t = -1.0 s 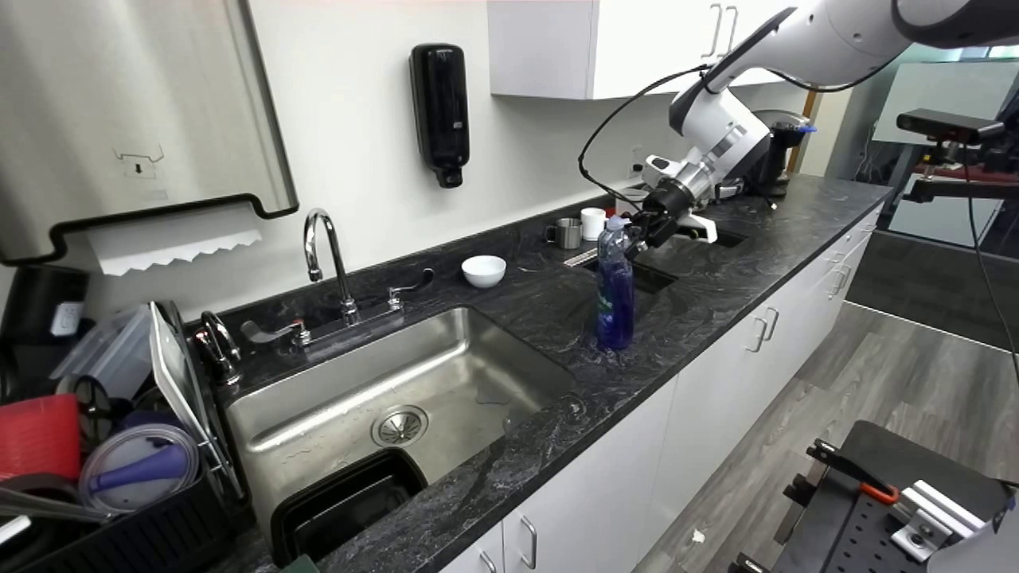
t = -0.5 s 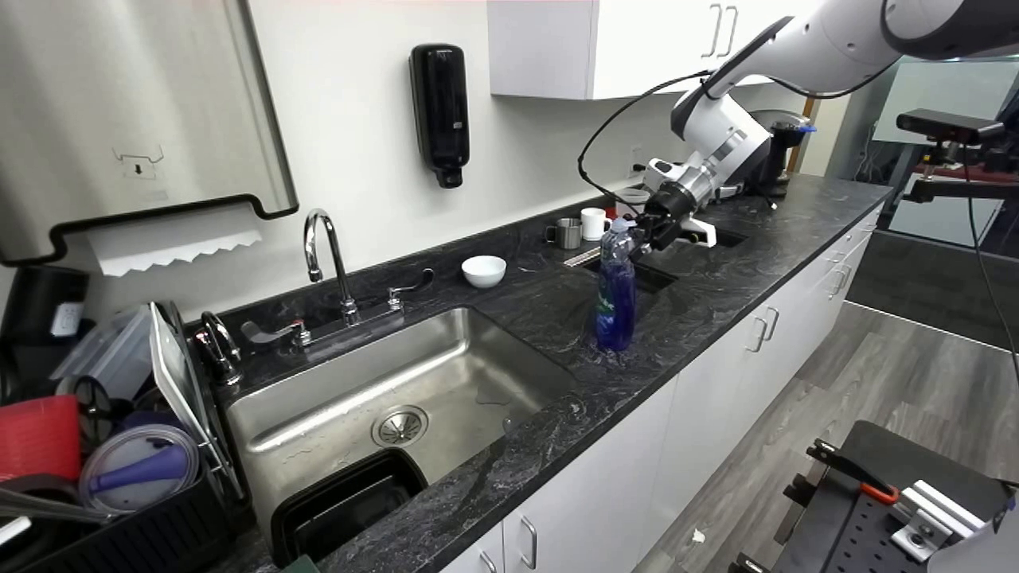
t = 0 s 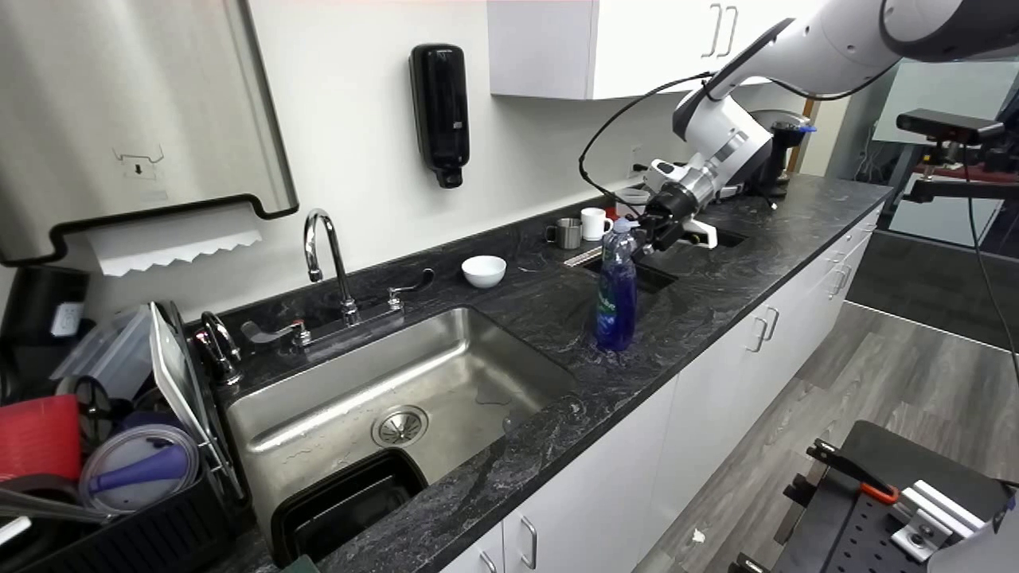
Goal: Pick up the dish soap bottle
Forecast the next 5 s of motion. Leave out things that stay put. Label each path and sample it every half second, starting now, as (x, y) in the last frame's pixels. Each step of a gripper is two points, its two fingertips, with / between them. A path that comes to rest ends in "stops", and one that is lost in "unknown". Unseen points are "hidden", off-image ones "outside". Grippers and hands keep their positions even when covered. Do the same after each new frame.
gripper: (608, 255)/(632, 263) (611, 254)/(635, 261) (610, 239)/(642, 246) (613, 236)/(645, 243) (628, 237)/(659, 244) (643, 244)/(674, 252) (648, 244)/(678, 254) (649, 238)/(672, 250) (648, 233)/(666, 244) (651, 231)/(665, 241) (661, 232)/(673, 240)

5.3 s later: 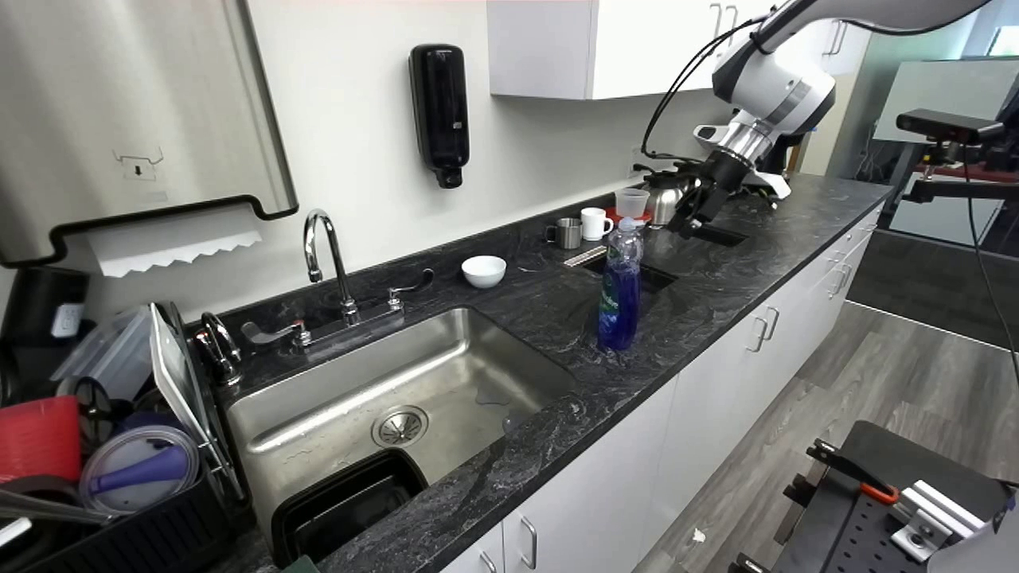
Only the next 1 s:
gripper: (671, 231)/(684, 238) (685, 228)/(699, 236) (693, 231)/(702, 241)

